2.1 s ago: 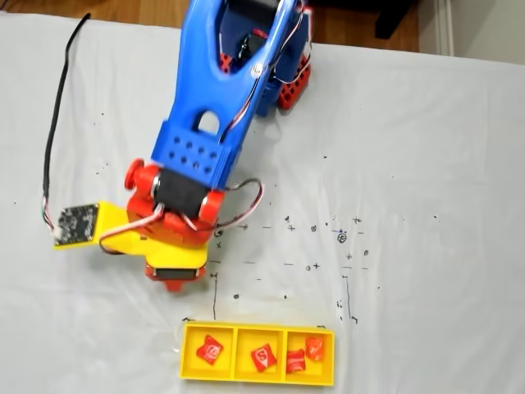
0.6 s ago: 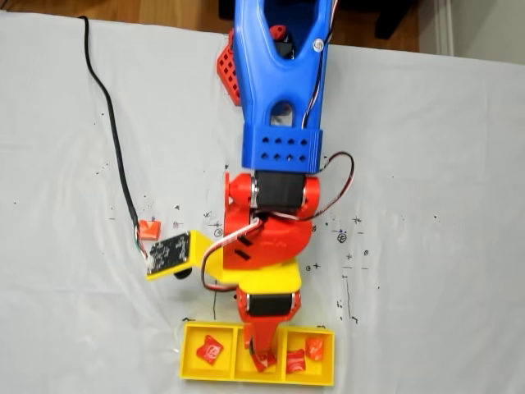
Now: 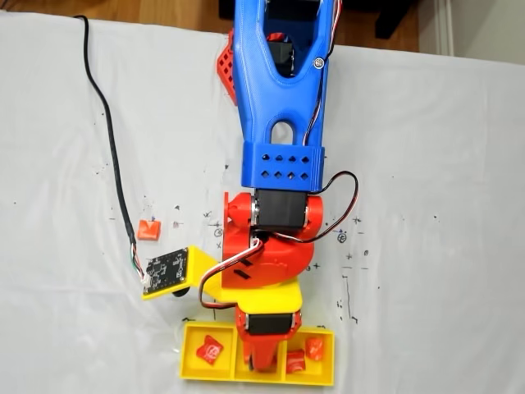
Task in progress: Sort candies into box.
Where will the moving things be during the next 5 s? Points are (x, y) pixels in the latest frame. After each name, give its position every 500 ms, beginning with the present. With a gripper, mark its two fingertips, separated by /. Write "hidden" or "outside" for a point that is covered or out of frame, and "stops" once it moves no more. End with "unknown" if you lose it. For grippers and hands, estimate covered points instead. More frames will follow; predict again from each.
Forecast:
gripper: (268, 374)/(292, 375) (268, 373)/(326, 371) (256, 353)/(258, 353) (192, 303)/(192, 303) (145, 249)/(163, 245) (140, 245)/(192, 233) (133, 255)/(187, 244) (134, 255)/(186, 244) (140, 257)/(188, 246) (145, 257)/(190, 248) (143, 263)/(162, 259)

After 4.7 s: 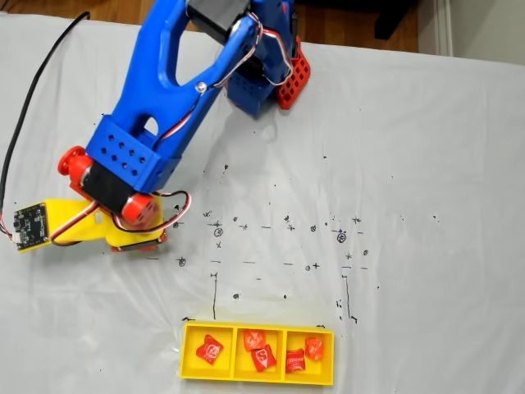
gripper: (146, 261)/(165, 256) (147, 279)/(167, 276) (206, 340)/(229, 340) (205, 371)/(228, 372) (208, 365)/(230, 365) (209, 364)/(231, 365) (209, 363)/(262, 365) (220, 346)/(223, 346) (251, 286)/(251, 286) (267, 234)/(267, 234) (259, 208)/(259, 208)

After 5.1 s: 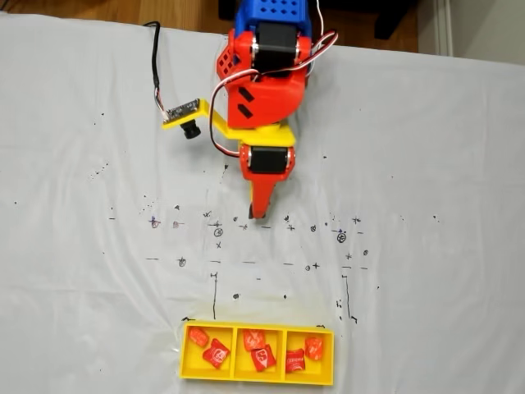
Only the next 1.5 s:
gripper: (262, 210)/(262, 210) (263, 208)/(263, 208) (245, 205)/(245, 205) (245, 205)/(245, 205)

